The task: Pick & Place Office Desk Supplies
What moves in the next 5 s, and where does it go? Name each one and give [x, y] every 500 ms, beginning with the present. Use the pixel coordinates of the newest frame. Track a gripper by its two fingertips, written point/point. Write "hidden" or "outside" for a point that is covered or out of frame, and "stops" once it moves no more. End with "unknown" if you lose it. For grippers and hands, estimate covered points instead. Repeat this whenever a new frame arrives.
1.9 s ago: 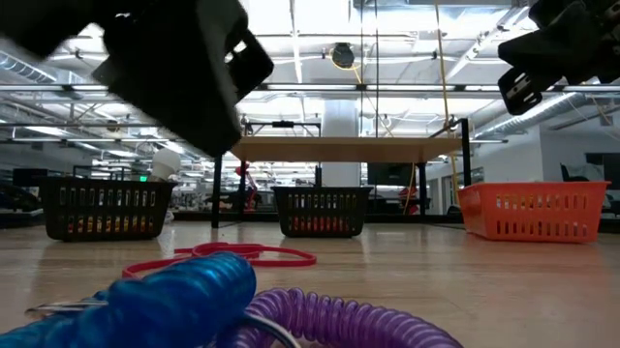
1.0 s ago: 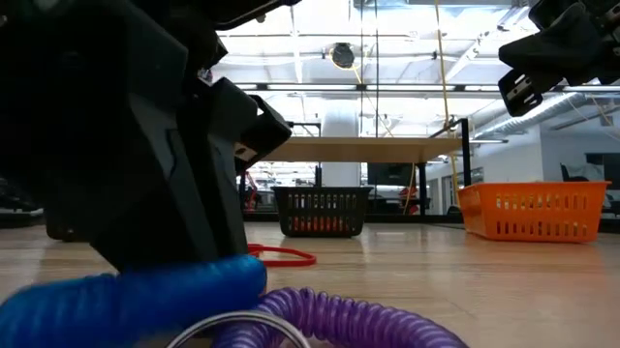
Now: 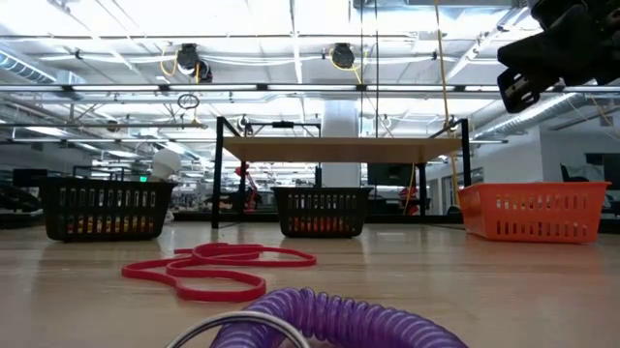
blue coiled keychain: hidden hidden [114, 12] [114, 44] [116, 51] hidden hidden [294, 72] [313, 117] [327, 179] [333, 213]
robot's left gripper: outside outside [133, 5]/[132, 4] [130, 40]/[129, 39] [131, 56]/[131, 56] outside outside [291, 21]/[291, 20] [329, 130]/[329, 130] [338, 176]/[339, 175] [332, 161]/[337, 152]
robot's right gripper: [495, 61]/[495, 61] [476, 75]/[476, 75] [477, 49]/[477, 49] [474, 74]/[474, 74] [473, 87]/[473, 87] [473, 86]/[473, 86] [473, 84]/[473, 84] [473, 84]/[473, 84] [473, 89]/[473, 89] stops

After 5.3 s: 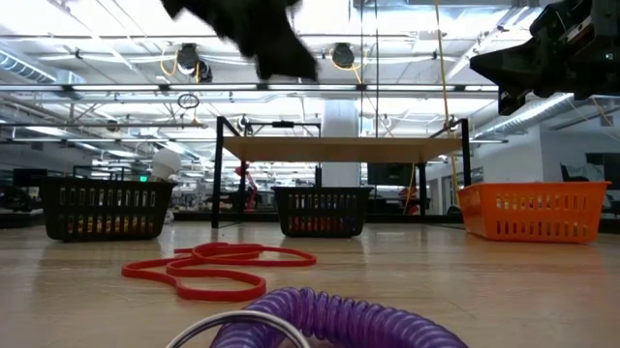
robot's left gripper: [318, 80]/[318, 67] outside [160, 19]/[160, 19] [144, 43]/[144, 43] [146, 75]/[146, 75] [146, 75]/[146, 74] [152, 83]/[151, 82] [153, 87]/[153, 86] [153, 89]/[153, 87] [153, 89]/[153, 87] [155, 77]/[155, 76]
robot's right gripper: [472, 95]/[472, 95] [471, 100]/[471, 100] [468, 100]/[468, 100] [465, 109]/[465, 109] [464, 115]/[464, 115] [465, 103]/[465, 103] [423, 79]/[423, 79] [347, 112]/[347, 112] [136, 259]/[136, 259] [254, 38]/[254, 38] [404, 46]/[404, 46]

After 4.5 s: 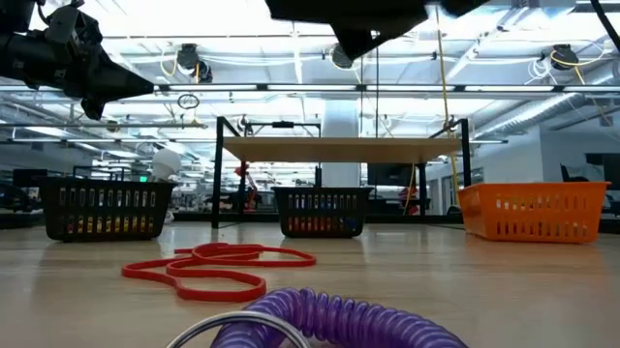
robot's right gripper: [254, 38]/[254, 38] [404, 46]/[404, 46] [603, 121]/[597, 123] outside/[617, 176] outside/[599, 176] outside/[595, 182] outside outside outside outside/[582, 102] outside

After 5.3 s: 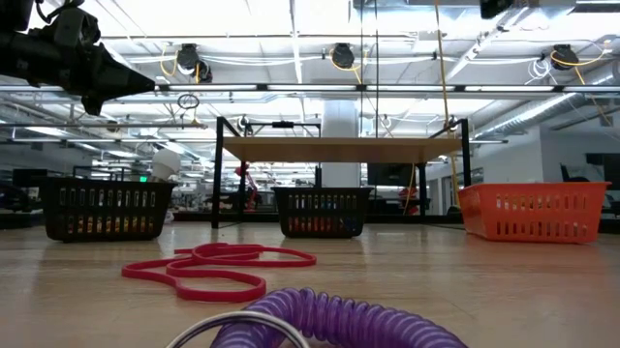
yellow crayon box: hidden [497, 21] [497, 62] [496, 67] [493, 61] [490, 54] [486, 46] [506, 61] [521, 87] [528, 119] [534, 153]
robot's right gripper: outside [493, 31]/[485, 41] [492, 73]/[485, 81] [493, 88]/[485, 94] [493, 89]/[485, 95] [489, 76]/[482, 84] [480, 57]/[476, 65] [496, 63]/[492, 72] [529, 109]/[525, 118] [529, 134]/[526, 142] [528, 173]/[526, 178]

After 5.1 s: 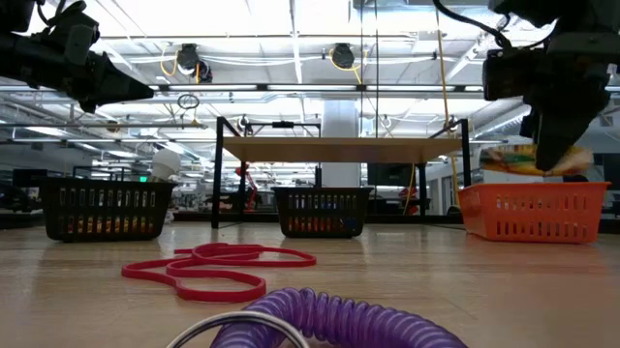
yellow crayon box: [536, 160] [539, 173] [530, 135] [522, 156] [515, 178] [522, 204] stops
robot's left gripper: [153, 94]/[154, 93] [153, 94]/[154, 93] [153, 94]/[153, 93] [153, 94]/[153, 94] [153, 94]/[153, 94] [153, 95]/[153, 94] [153, 95]/[153, 94] [153, 95]/[153, 94] [152, 98]/[153, 97] [150, 106]/[151, 105] [151, 74]/[150, 72]
robot's right gripper: [530, 178]/[528, 183] [532, 192]/[530, 196] [525, 154]/[519, 161] [504, 161]/[501, 162] [512, 198]/[508, 197] [513, 195]/[505, 195] [490, 135]/[484, 147] [452, 14]/[448, 21] [468, 35]/[468, 35] [467, 68]/[467, 68] [468, 67]/[468, 67]

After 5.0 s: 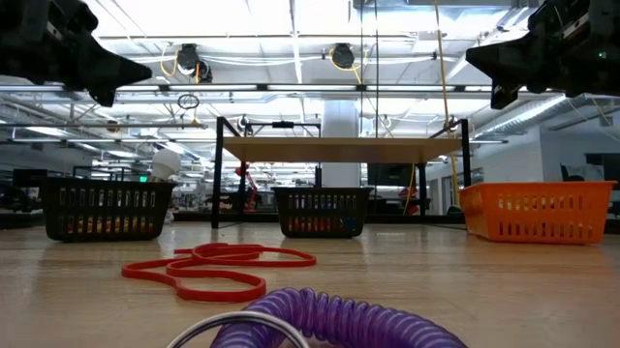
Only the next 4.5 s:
robot's left gripper: [151, 74]/[150, 72] [158, 96]/[157, 95] [158, 98]/[157, 97] [159, 100]/[159, 99] [160, 106]/[160, 105] [163, 121]/[162, 120] [168, 112]/[168, 112] [232, 96]/[232, 95] [274, 217]/[263, 219] [285, 226]/[277, 229]
robot's right gripper: [468, 67]/[468, 67] [468, 71]/[467, 71] [467, 71]/[467, 72] [464, 70]/[464, 70] [462, 66]/[462, 66] [450, 91]/[450, 91] [449, 91]/[449, 91] [448, 105]/[448, 105] [449, 131]/[449, 131] [448, 121]/[448, 121]

